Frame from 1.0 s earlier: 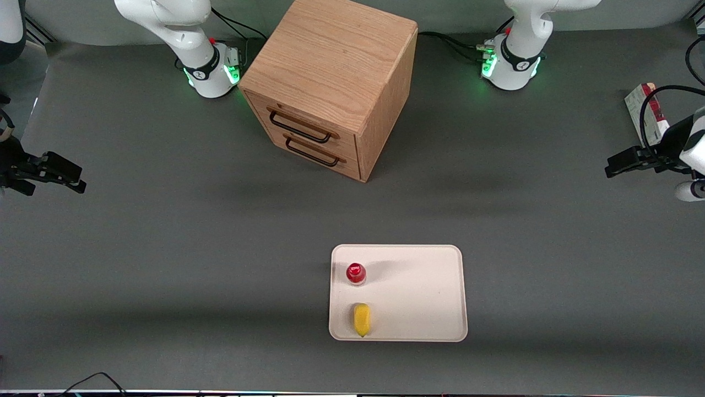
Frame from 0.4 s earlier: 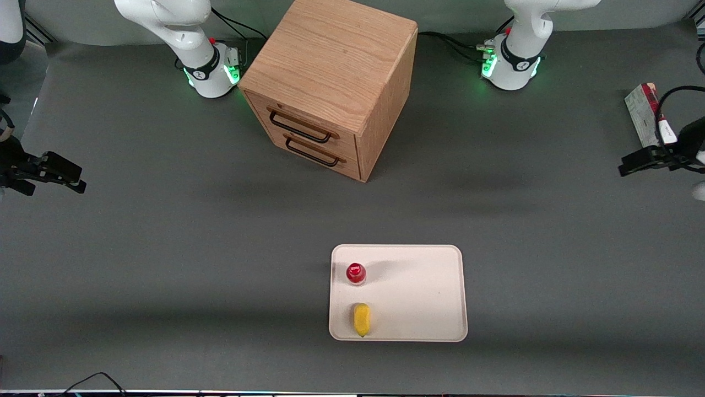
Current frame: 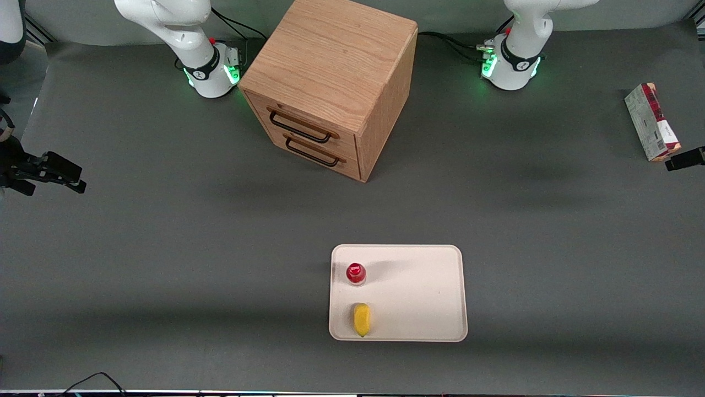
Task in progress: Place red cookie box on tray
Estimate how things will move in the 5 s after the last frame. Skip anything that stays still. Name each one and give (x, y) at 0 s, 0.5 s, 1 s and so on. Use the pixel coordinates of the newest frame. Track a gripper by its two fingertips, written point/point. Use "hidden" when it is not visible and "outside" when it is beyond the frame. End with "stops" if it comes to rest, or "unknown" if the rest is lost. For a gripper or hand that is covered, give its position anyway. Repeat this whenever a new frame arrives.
red and white cookie box: (652, 122) (652, 122) (652, 122) (652, 122) (652, 122) (652, 122) (652, 124) (654, 127) (685, 152) (673, 197) (571, 233)
gripper: (668, 166)/outside (683, 154)/outside (675, 130)/outside (653, 127)/(683, 122) (647, 123)/(676, 117) (644, 123)/(670, 118) (648, 121)/(659, 119) (653, 127)/(654, 127) (687, 151)/(689, 151) (671, 199)/(673, 198) (566, 235)/(569, 234)

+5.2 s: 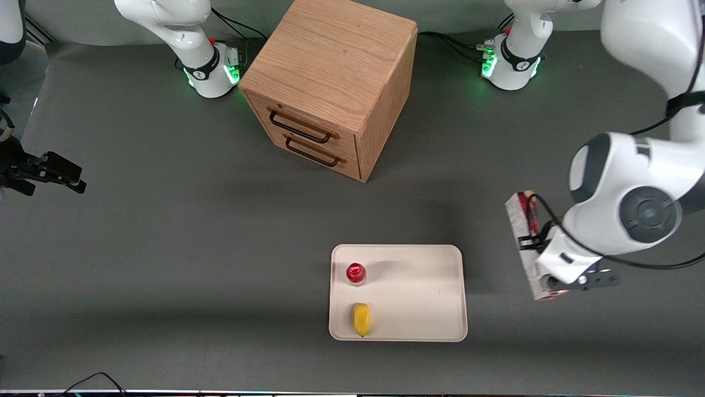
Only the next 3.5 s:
red and white cookie box: (535, 246) (486, 262) (459, 273) (454, 285) stops
gripper: (533, 245)/(535, 245) (483, 262)/(485, 262) (455, 272)/(457, 272) (450, 284)/(452, 284) (441, 285)/(458, 286) (446, 279)/(481, 279) (510, 267)/(551, 264) (577, 225)/(622, 220)

